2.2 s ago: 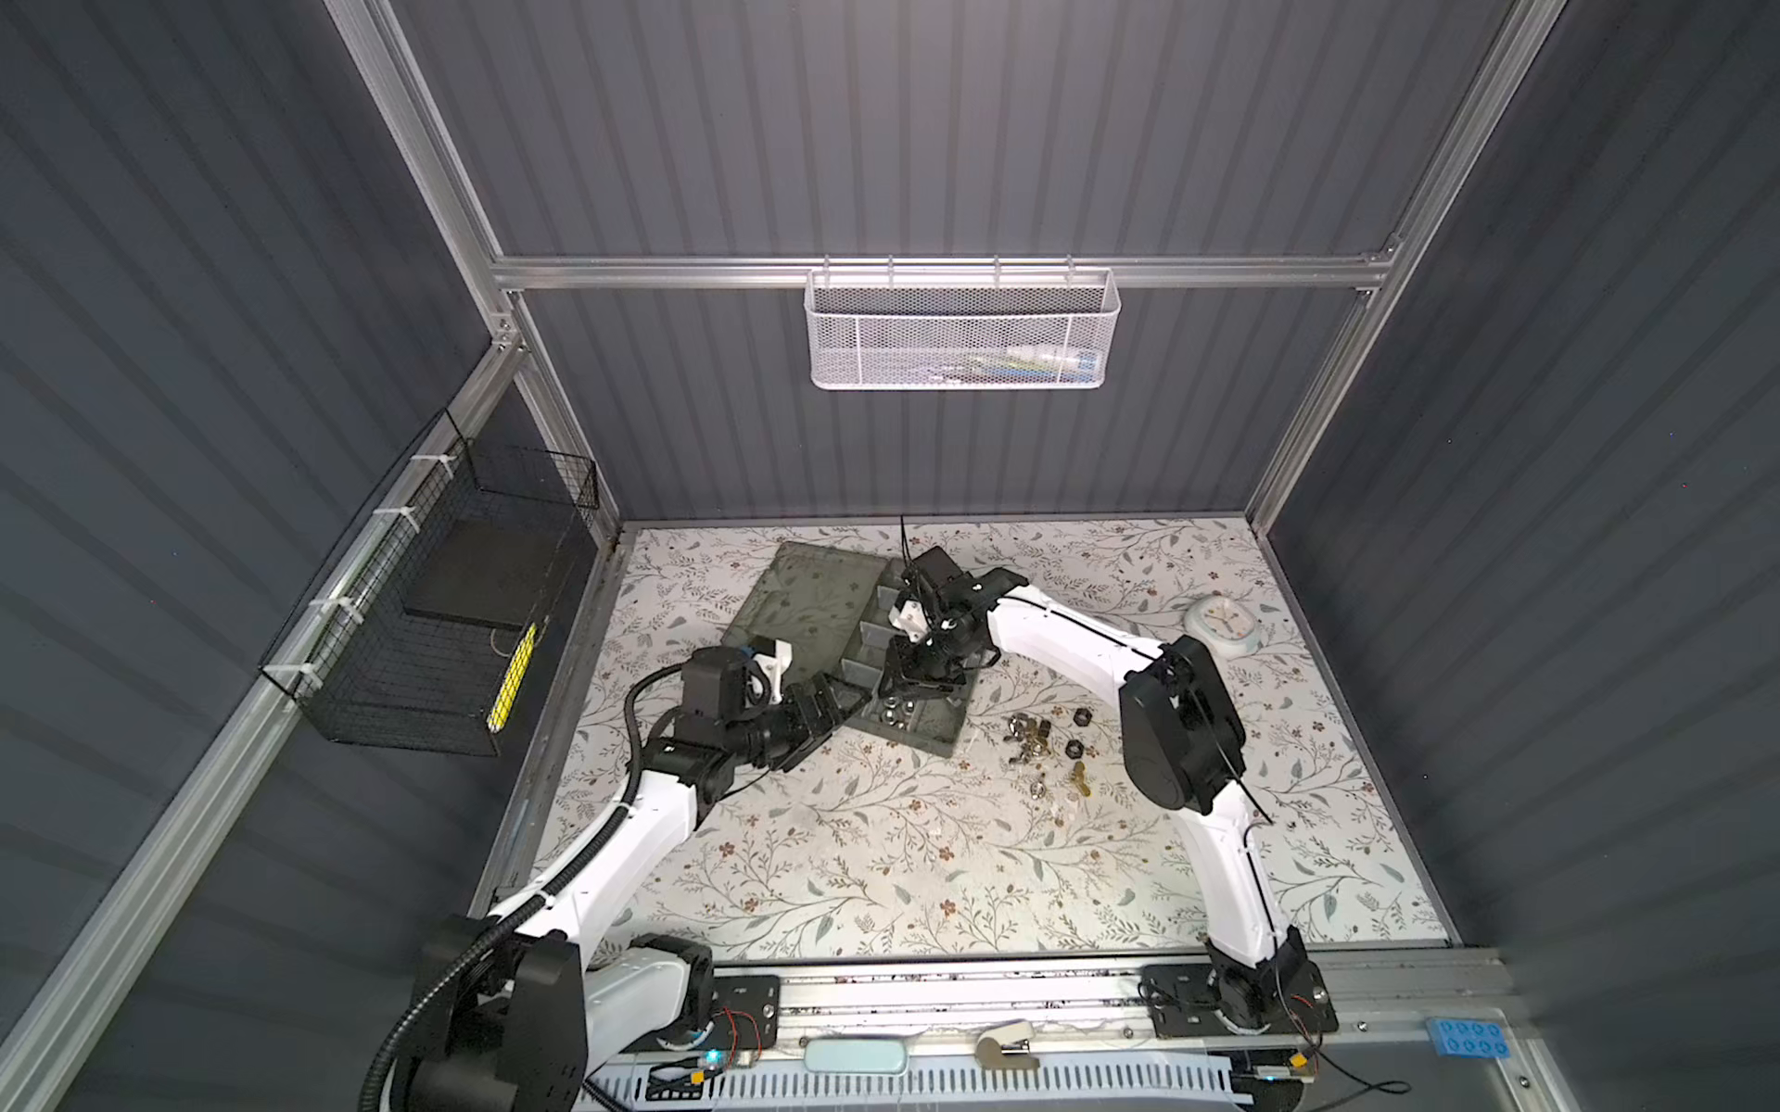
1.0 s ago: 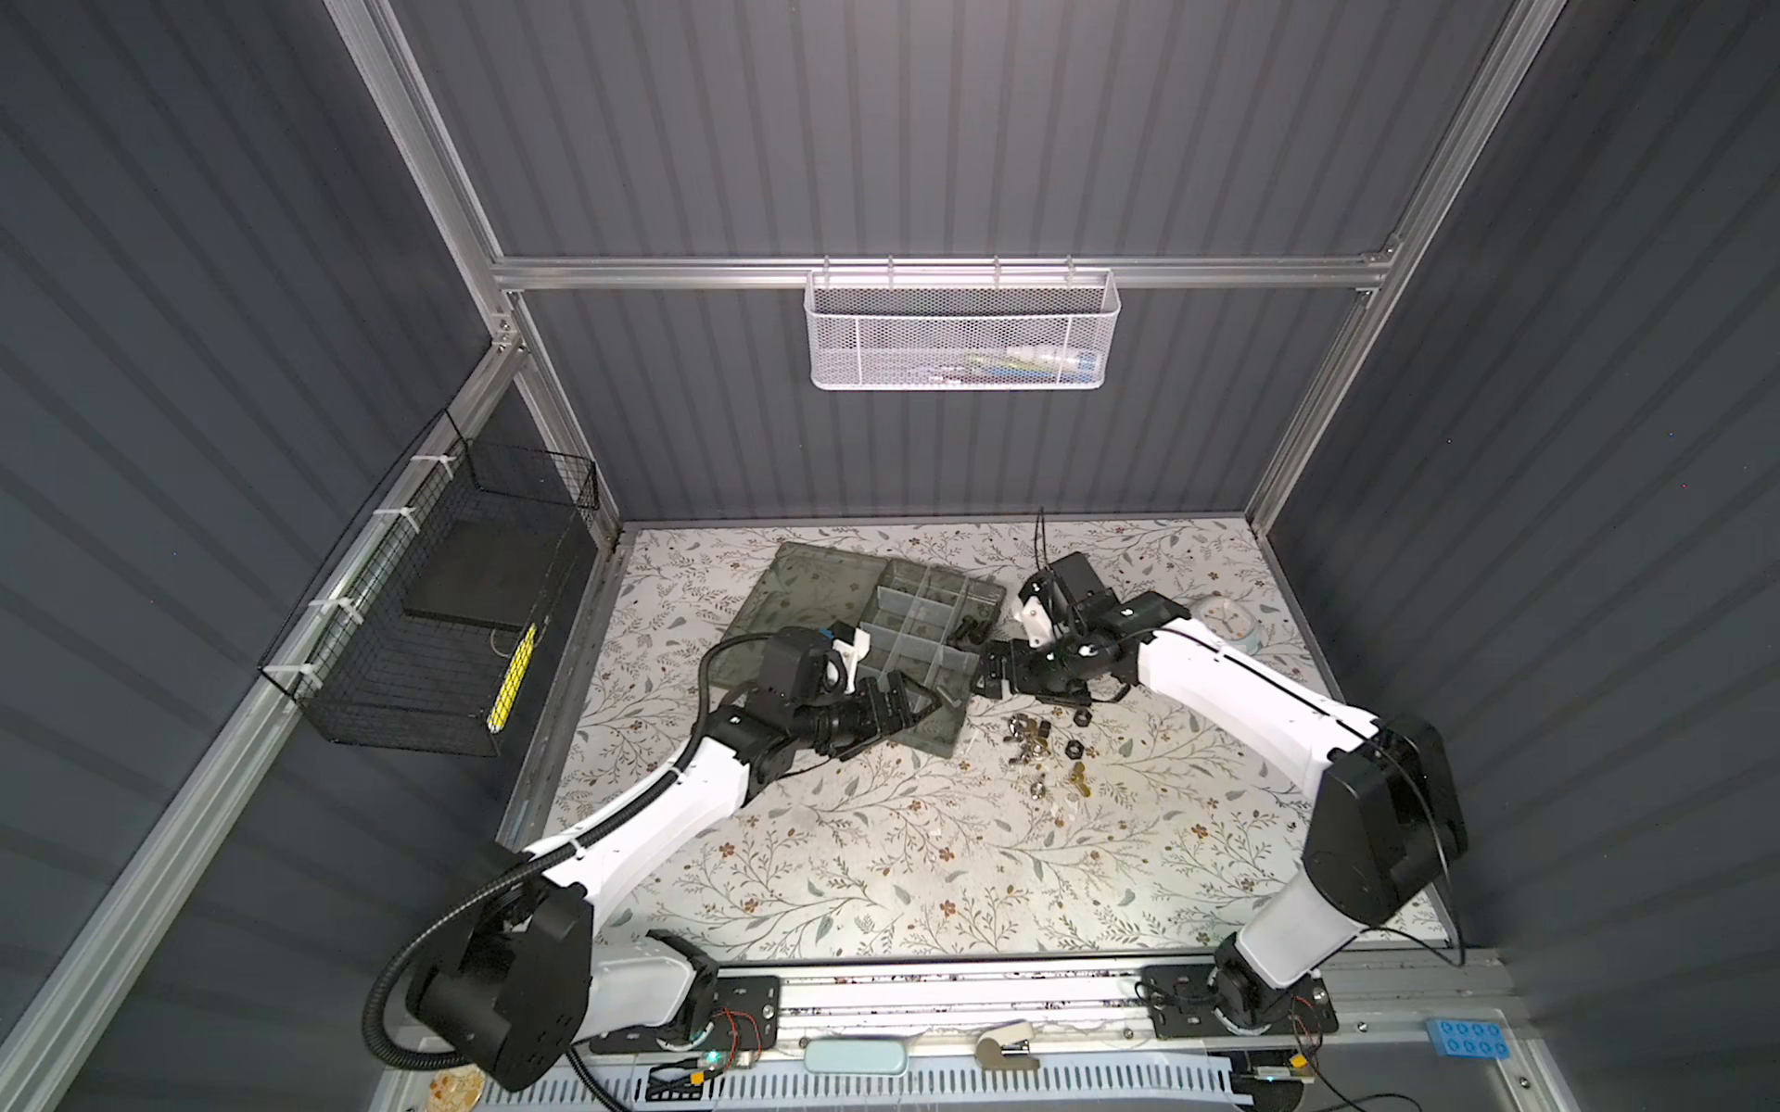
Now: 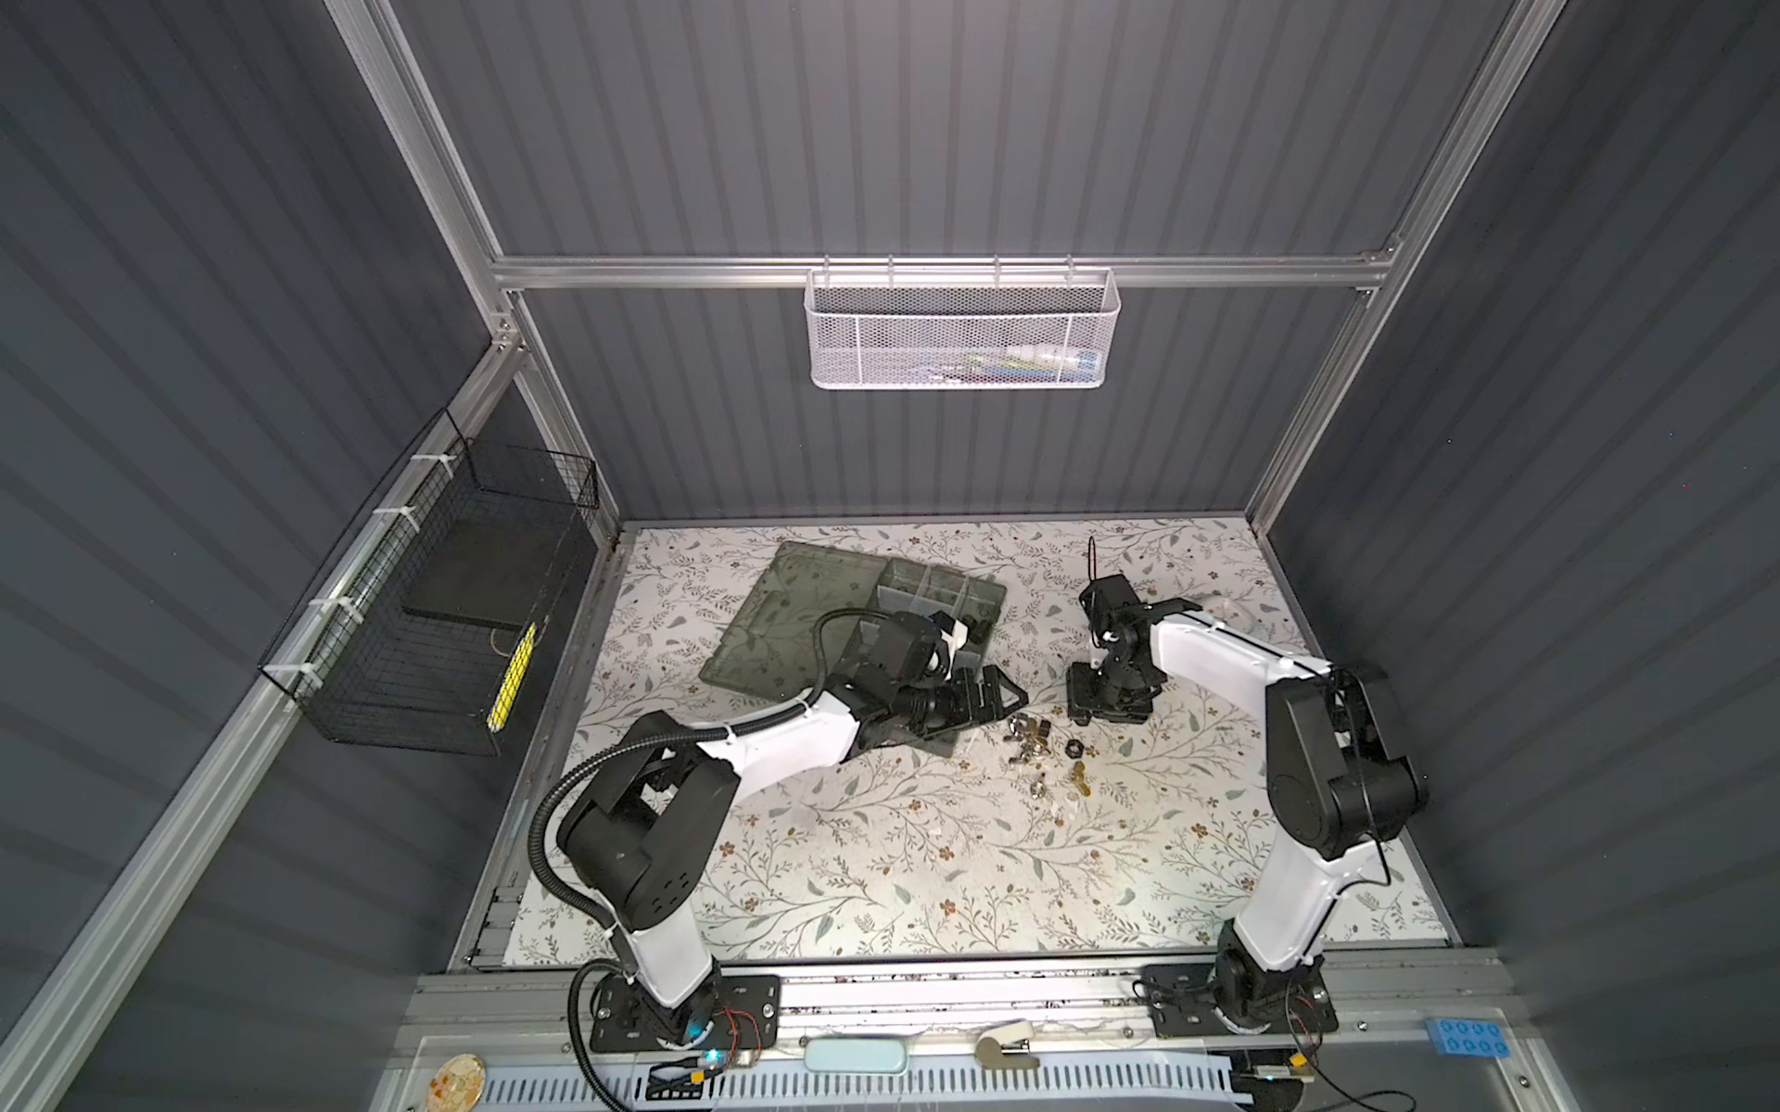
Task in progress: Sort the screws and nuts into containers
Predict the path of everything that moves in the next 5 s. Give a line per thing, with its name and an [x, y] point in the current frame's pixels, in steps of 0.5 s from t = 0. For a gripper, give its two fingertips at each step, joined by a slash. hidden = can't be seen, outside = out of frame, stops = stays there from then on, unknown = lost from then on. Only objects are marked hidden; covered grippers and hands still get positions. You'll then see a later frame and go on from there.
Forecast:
black nut: [1082, 714] [1082, 714] [1082, 714] [1081, 713] [1065, 696] [1030, 658] [975, 639] [925, 648] [911, 655] hidden hidden
robot's left gripper: [975, 716]/[1026, 700] [975, 720]/[1026, 705] [972, 726]/[1023, 710] [972, 726]/[1023, 710] [968, 725]/[1020, 711] [939, 694]/[990, 677] [901, 690]/[950, 669] [864, 702]/[910, 676] [858, 714]/[902, 686] [858, 713]/[902, 686] [873, 708]/[919, 683]
robot's right gripper: [1070, 715]/[1109, 719] [1070, 718]/[1100, 721] [1071, 719]/[1096, 721] [1073, 717]/[1091, 718] [1068, 700]/[1084, 702] [1029, 661]/[1044, 663] [969, 629]/[984, 632] [913, 645]/[926, 648] [900, 659]/[917, 664] [896, 657]/[917, 664] [896, 633]/[926, 643]

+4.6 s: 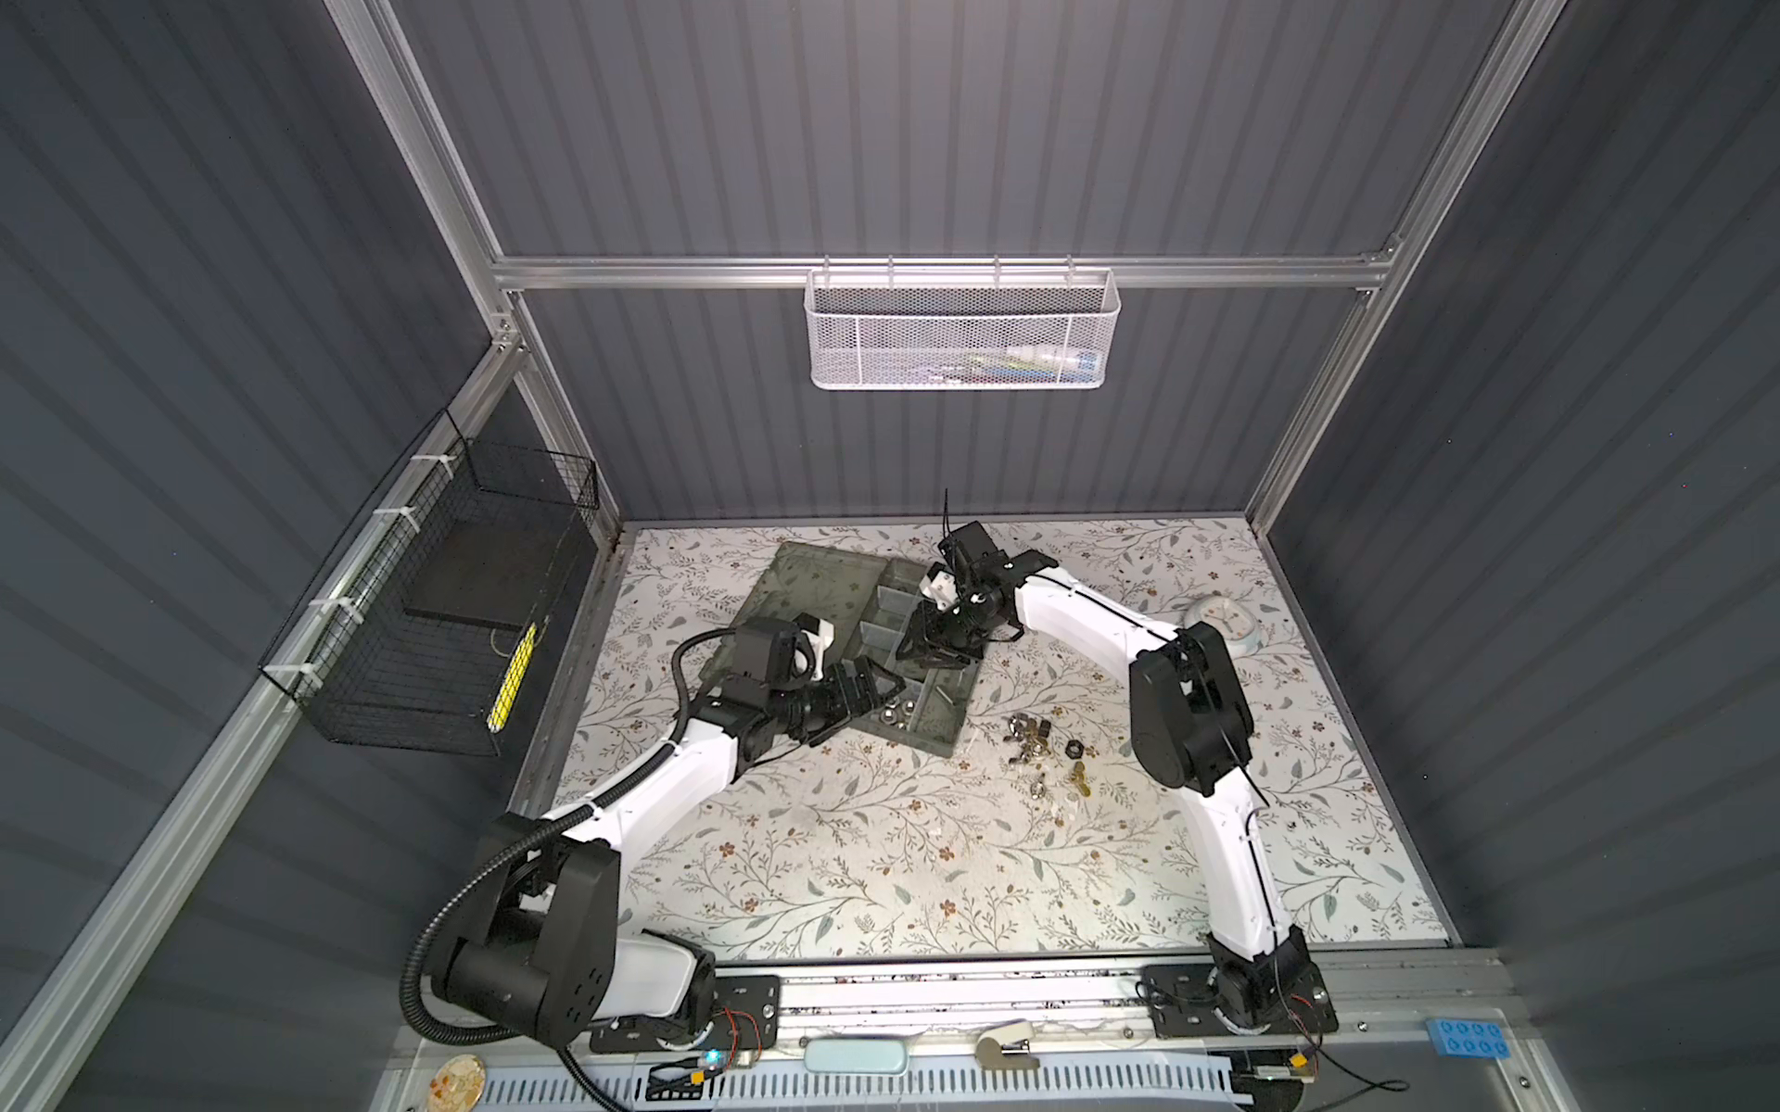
black nut: [1074, 748] [1074, 748] [1074, 748] [1074, 748] [1074, 748] [1074, 748] [1074, 748] [1070, 739] [1064, 726] [1029, 681] [962, 645]
robot's left gripper: [857, 712]/[902, 685] [879, 708]/[927, 685] [910, 722]/[960, 703] [962, 735]/[1014, 721] [978, 739]/[1030, 727] [979, 739]/[1030, 726] [979, 739]/[1030, 726] [978, 739]/[1030, 727] [973, 742]/[1026, 730] [943, 713]/[995, 699] [894, 699]/[944, 680]
robot's right gripper: [896, 657]/[918, 664] [901, 624]/[934, 635] [980, 637]/[1033, 659] [1041, 688]/[1100, 709] [1063, 739]/[1103, 749] [1059, 739]/[1092, 746] [1062, 744]/[1088, 748] [1067, 746]/[1084, 748] [1060, 729]/[1076, 731] [1029, 673]/[1044, 676] [956, 641]/[969, 644]

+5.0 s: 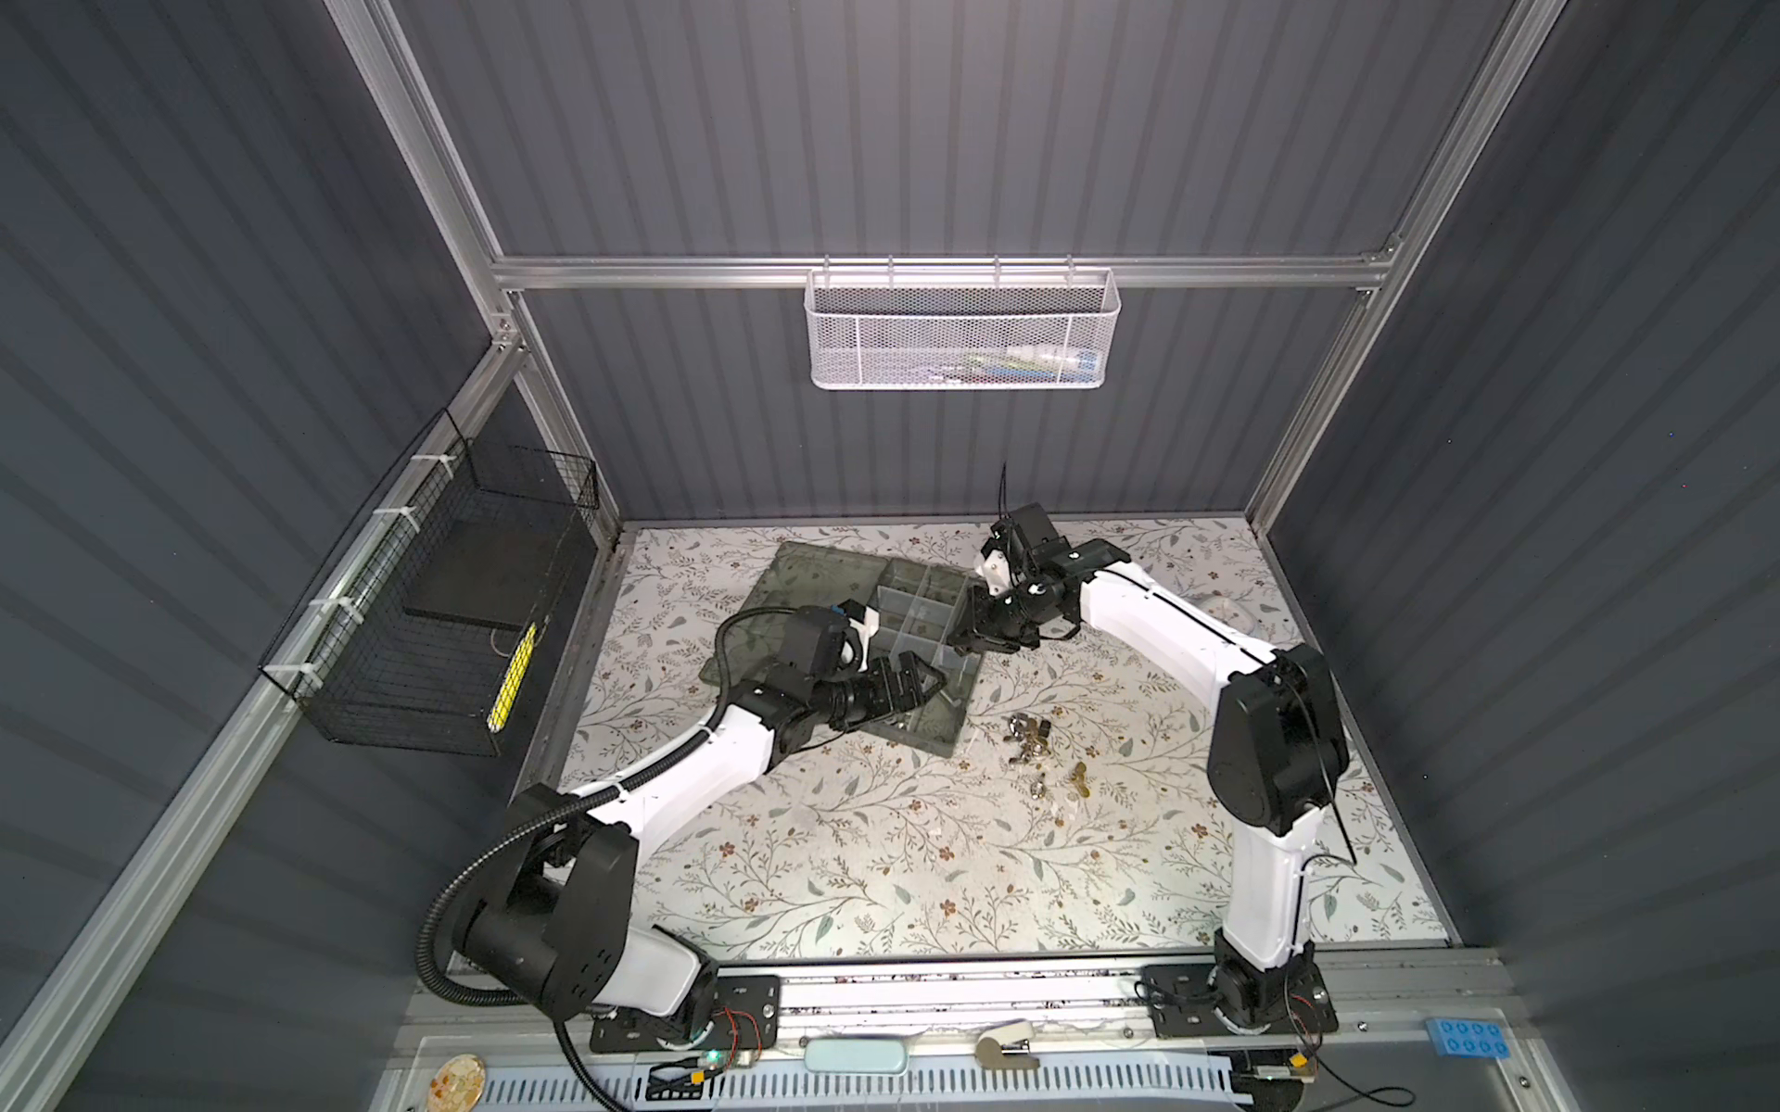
black nut: [962, 645] [921, 648] [912, 653] hidden hidden hidden hidden hidden hidden hidden hidden
robot's left gripper: [894, 699]/[944, 680] [863, 709]/[910, 684] [857, 709]/[902, 683] [857, 710]/[902, 684] [874, 714]/[920, 692] [913, 730]/[963, 713] [960, 746]/[1013, 734] stops
robot's right gripper: [956, 641]/[969, 644] [914, 639]/[926, 644] [902, 652]/[918, 660] [899, 649]/[919, 658] [917, 608]/[949, 620] [996, 644]/[1054, 664] [1028, 695]/[1076, 709] [1034, 717]/[1063, 725] [1039, 721]/[1056, 726] stops

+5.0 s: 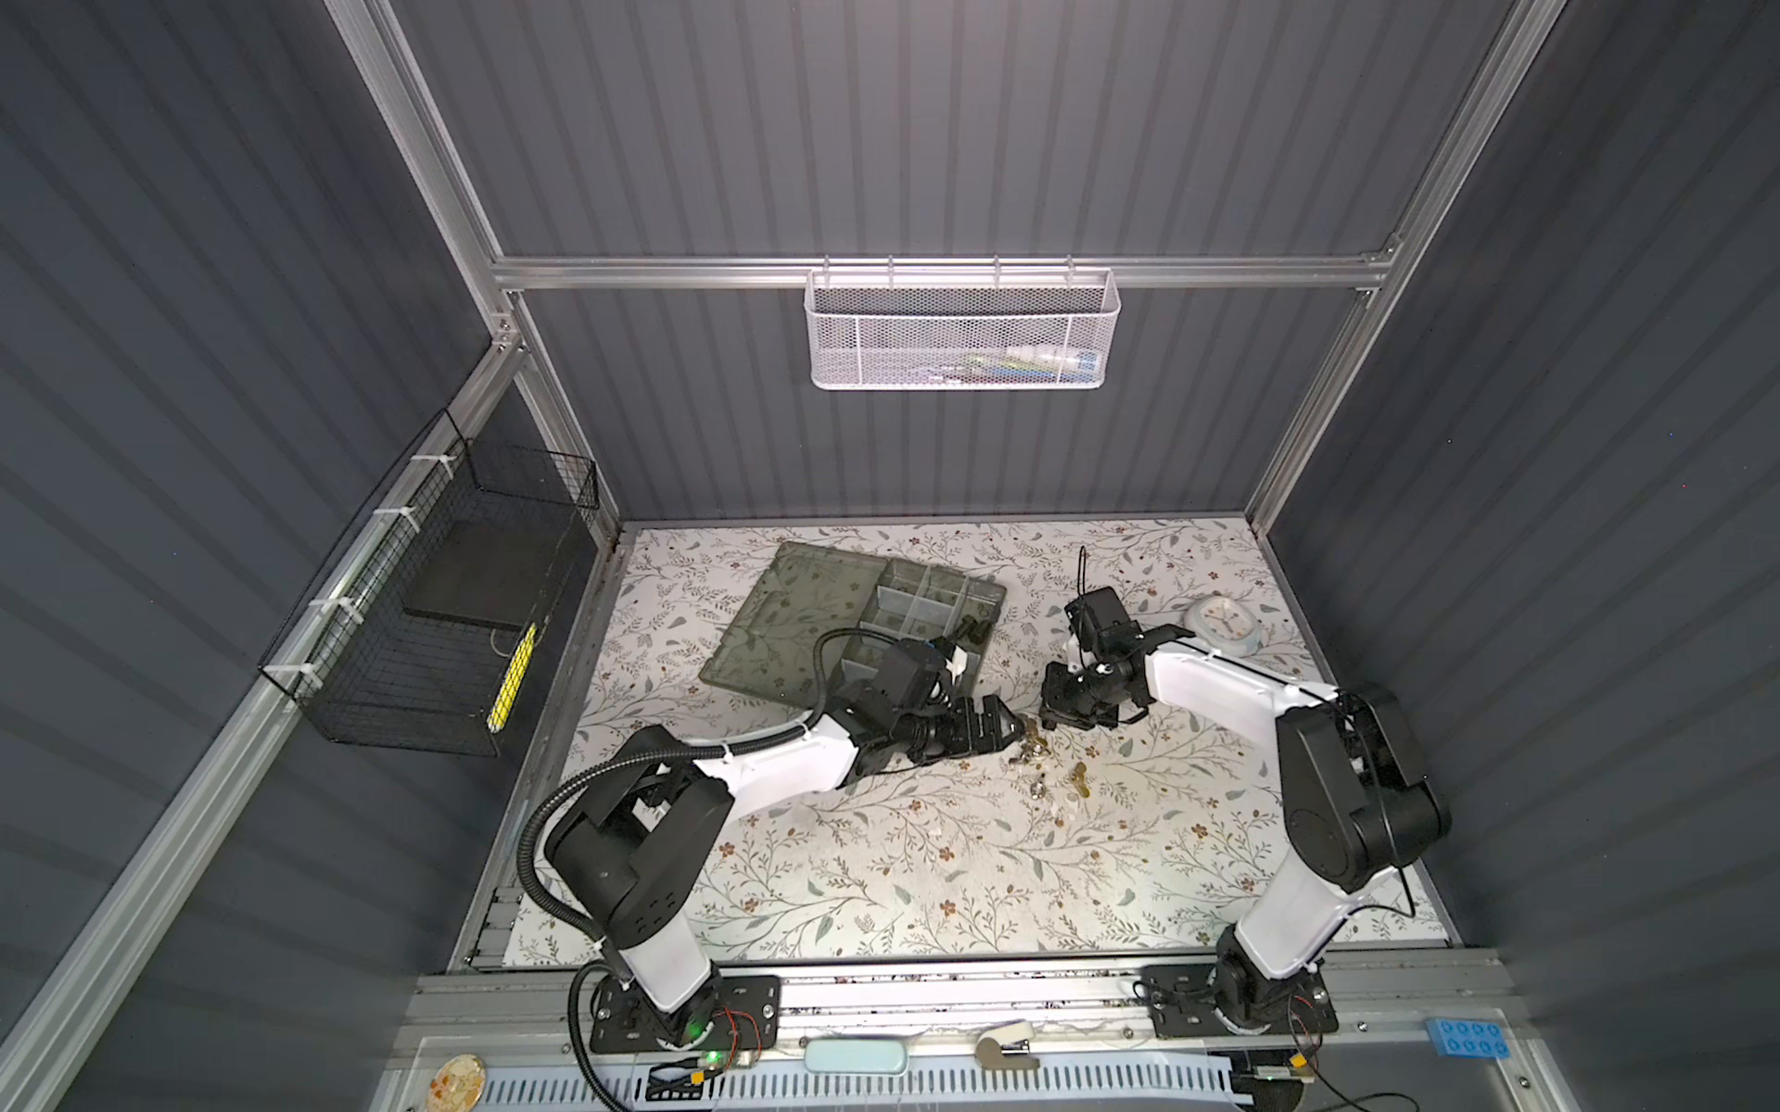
black nut: [1049, 723] [1020, 687] [983, 661] [939, 654] [913, 647] hidden hidden hidden hidden hidden hidden
robot's left gripper: [970, 742]/[1024, 731] [950, 716]/[1003, 704] [906, 708]/[956, 688] [882, 714]/[928, 689] [875, 714]/[921, 689] [873, 717]/[920, 692] [873, 718]/[921, 693] [925, 723]/[978, 709] [969, 745]/[1023, 737] [997, 759]/[1051, 753] [1000, 758]/[1054, 751]
robot's right gripper: [1043, 713]/[1051, 716] [1018, 687]/[1026, 690] [970, 649]/[976, 653] [926, 640]/[932, 645] [903, 646]/[913, 653] [901, 645]/[914, 655] [903, 622]/[926, 639] [958, 636]/[1003, 665] [1036, 709]/[1086, 731] [1061, 775]/[1096, 790] [1060, 768]/[1081, 777]

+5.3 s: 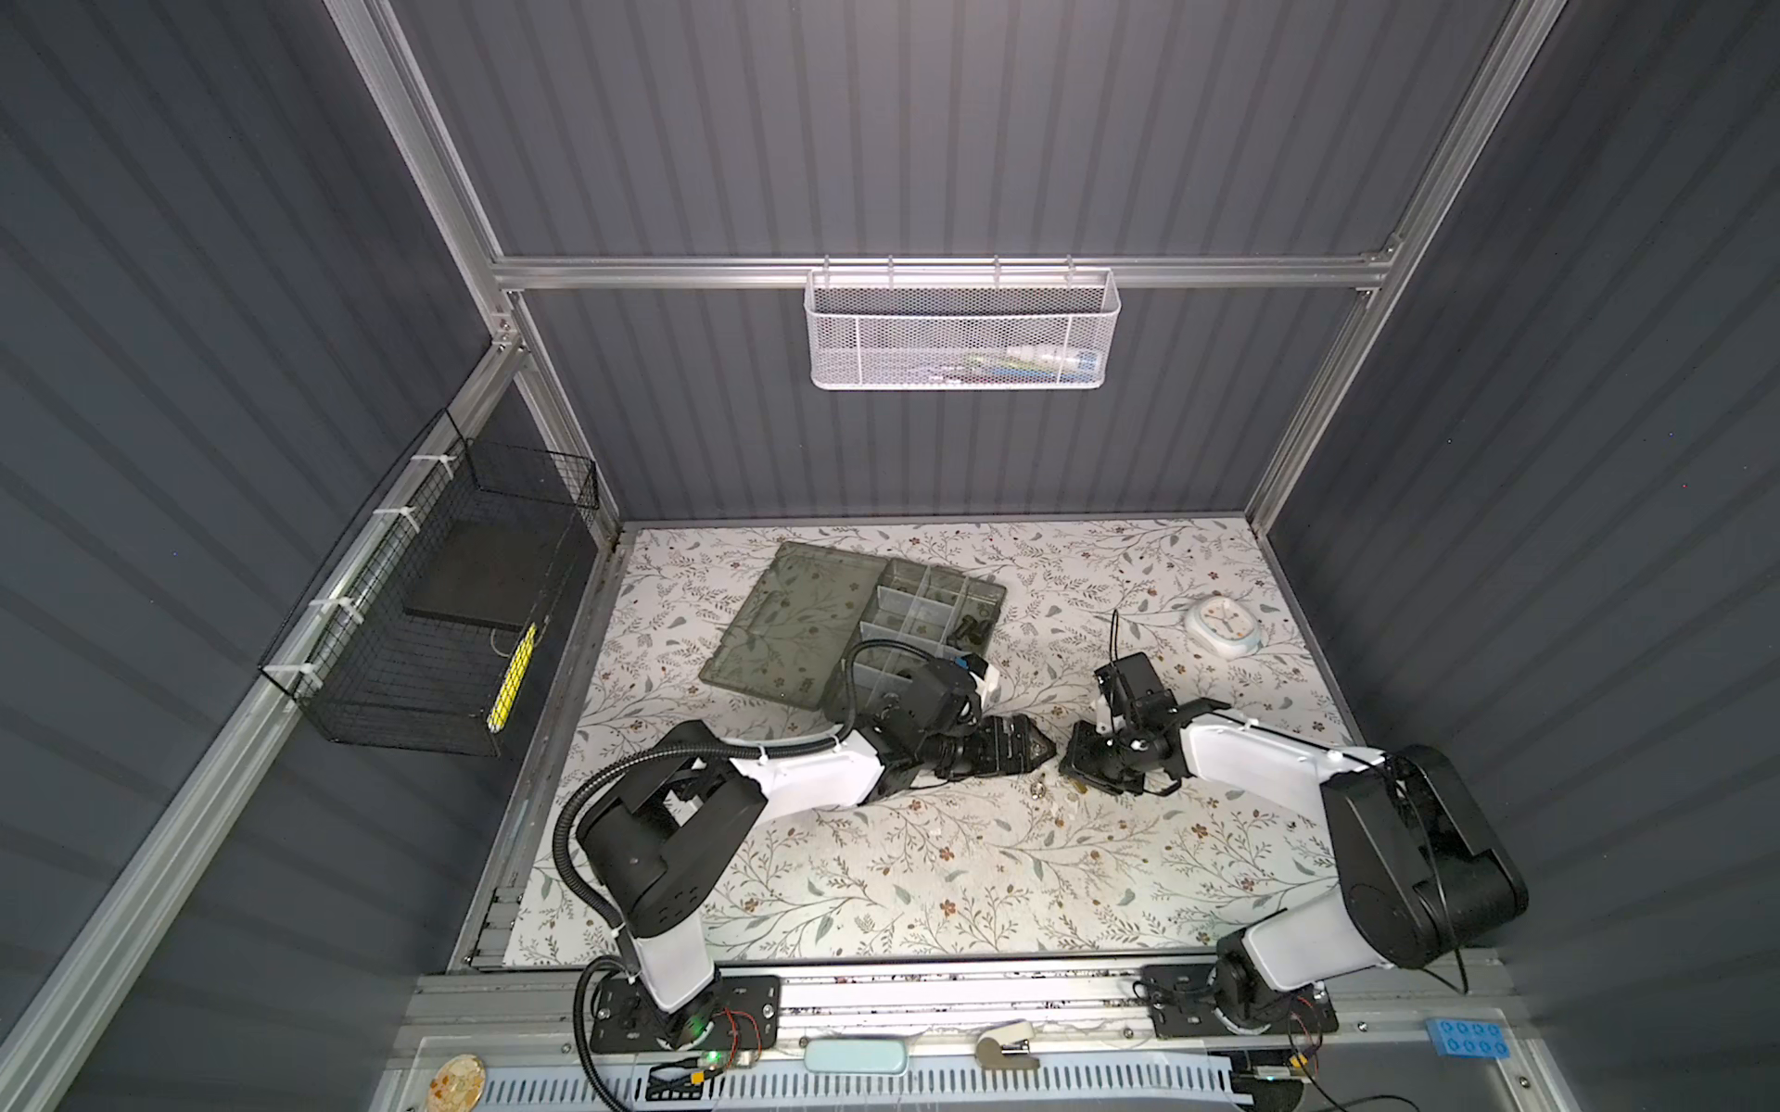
brass screw: [1076, 778] [1076, 775] [1064, 728] [1027, 640] [969, 579] [937, 591] [929, 605] [931, 617] [932, 628] hidden hidden
robot's left gripper: [1001, 759]/[1055, 751] [995, 757]/[1050, 750] [975, 745]/[1031, 740] [936, 653]/[990, 642] [888, 639]/[938, 618] [876, 653]/[925, 629] [880, 654]/[927, 628] [881, 654]/[927, 628] [883, 653]/[929, 627] [909, 654]/[958, 637] [949, 685]/[1000, 674]
robot's right gripper: [1061, 768]/[1077, 775] [1066, 771]/[1073, 774] [1064, 732]/[1071, 735] [1024, 634]/[1030, 636] [967, 571]/[972, 573] [923, 585]/[928, 587] [925, 600]/[930, 602] [926, 612]/[935, 616] [926, 612]/[941, 618] [987, 599]/[1017, 612] [1040, 702]/[1084, 715]

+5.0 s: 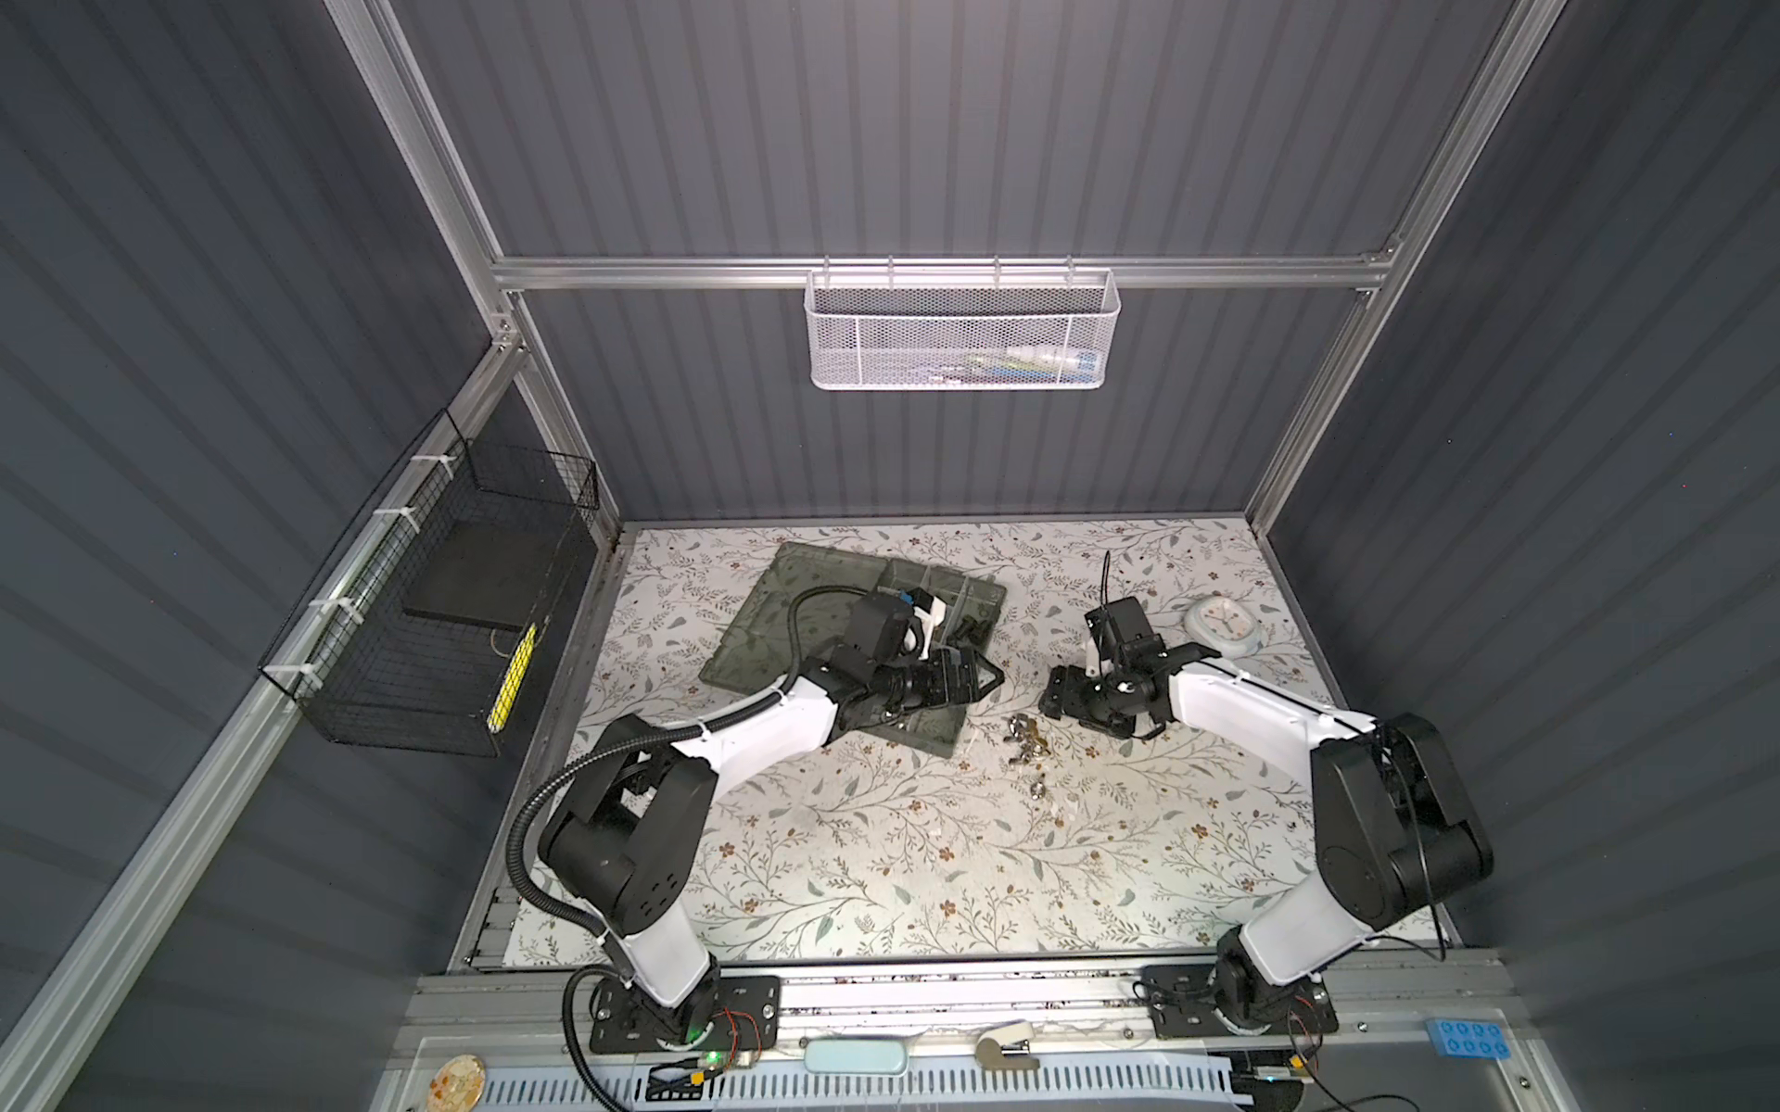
brass screw: [1040, 742] [1040, 742] [1040, 742] [1040, 742] [1042, 742] [1065, 738] [1050, 673] [1018, 595] [966, 600] [929, 603] [929, 616]
robot's left gripper: [951, 688]/[1001, 677] [956, 695]/[1007, 686] [956, 695]/[1007, 686] [956, 695]/[1007, 686] [956, 695]/[1007, 686] [956, 696]/[1007, 686] [944, 691]/[996, 681] [878, 649]/[928, 630] [858, 637]/[907, 615] stops
robot's right gripper: [1041, 705]/[1085, 718] [1031, 732]/[1067, 740] [1027, 729]/[1052, 734] [1028, 731]/[1041, 734] [1032, 731]/[1039, 732] [1061, 726]/[1067, 729] [1054, 690]/[1059, 693] [1015, 587]/[1020, 589] [939, 591]/[943, 593] [925, 599]/[929, 601] [923, 610]/[930, 613]

